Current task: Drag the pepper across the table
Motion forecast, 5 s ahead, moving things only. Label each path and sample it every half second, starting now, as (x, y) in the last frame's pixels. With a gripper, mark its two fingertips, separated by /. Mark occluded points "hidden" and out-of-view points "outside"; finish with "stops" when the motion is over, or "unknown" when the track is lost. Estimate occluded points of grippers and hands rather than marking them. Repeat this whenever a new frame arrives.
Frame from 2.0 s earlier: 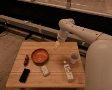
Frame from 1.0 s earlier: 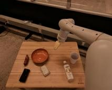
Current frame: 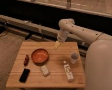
robot's right gripper: (55, 50)/(62, 44) (55, 50)/(62, 44) (50, 49)/(56, 42) (44, 50)/(49, 42) (36, 52)/(40, 42) (28, 54)/(31, 43) (24, 56)/(27, 45) (21, 58)/(24, 47) (21, 58)/(24, 47) (21, 58)/(24, 47) (18, 59)/(19, 49)

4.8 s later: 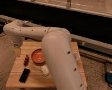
dark red pepper: (26, 60) (26, 60) (26, 60) (26, 60) (26, 60) (26, 60) (26, 60) (26, 60) (26, 60) (26, 62) (27, 63)
robot's right gripper: (19, 58)/(20, 47) (18, 60)/(19, 50) (20, 61)/(22, 52) (20, 62)/(23, 54) (22, 63)/(26, 55) (23, 62)/(27, 55) (23, 63)/(28, 55) (23, 64)/(29, 56) (22, 65)/(28, 57) (22, 63)/(27, 58) (24, 61)/(24, 60)

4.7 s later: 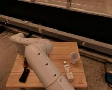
dark red pepper: (26, 63) (27, 63) (29, 64) (29, 64) (29, 64) (29, 64) (29, 64) (29, 64) (30, 64) (30, 64) (29, 64)
black remote control: (25, 75) (26, 75) (27, 75) stops
robot's right gripper: (23, 62)/(26, 58) (24, 60)/(24, 60) (22, 60)/(23, 58) (21, 65)/(25, 57) (22, 69)/(27, 59) (22, 70)/(27, 60) (22, 69)/(27, 60) (22, 70)/(26, 61) (24, 68)/(25, 64) (24, 66)/(25, 65) (23, 66)/(23, 65)

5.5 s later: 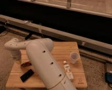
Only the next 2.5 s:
robot's right gripper: (19, 65)/(19, 64) (18, 68)/(21, 62) (19, 69)/(22, 60) (19, 70)/(23, 61) (20, 70)/(24, 61) (21, 70)/(25, 60)

